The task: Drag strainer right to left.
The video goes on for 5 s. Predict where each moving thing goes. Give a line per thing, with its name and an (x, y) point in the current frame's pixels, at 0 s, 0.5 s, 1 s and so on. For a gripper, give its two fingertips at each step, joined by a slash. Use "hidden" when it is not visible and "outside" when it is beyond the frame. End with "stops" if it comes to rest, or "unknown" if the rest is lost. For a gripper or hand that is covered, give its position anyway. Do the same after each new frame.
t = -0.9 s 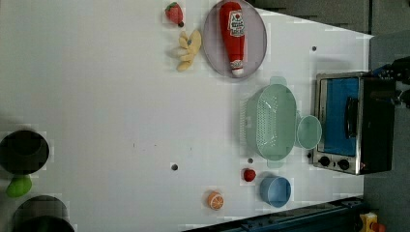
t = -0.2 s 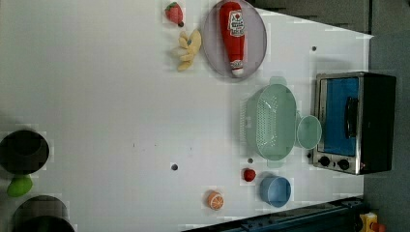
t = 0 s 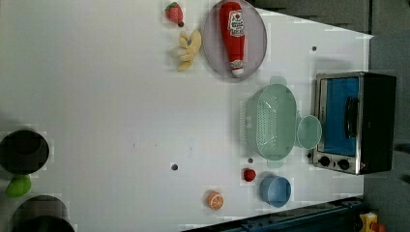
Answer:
green oval strainer: (272, 122) (272, 122) (272, 122) (271, 124) (269, 124) (264, 124) (247, 125) (230, 128) (210, 126) (189, 124) (175, 124)
black robot gripper: (395, 146)/(404, 182) (291, 141)/(303, 169) (275, 114)/(282, 141) (263, 116)/(267, 143) (255, 115)/(257, 143) (251, 111)/(251, 139) (232, 113)/(233, 143) (211, 114)/(212, 144) (184, 110)/(187, 139) (165, 110)/(168, 141) (148, 107)/(149, 141)

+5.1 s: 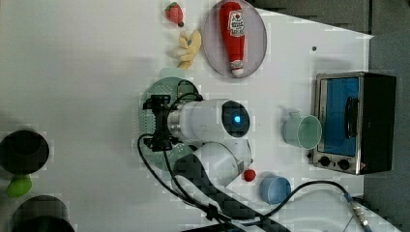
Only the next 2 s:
green oval strainer: (172, 124) (161, 124) stops
black robot gripper: (143, 106)/(144, 140) (135, 106)/(137, 141) (217, 79)/(221, 116) (299, 51)/(304, 92) (341, 37)/(348, 79)

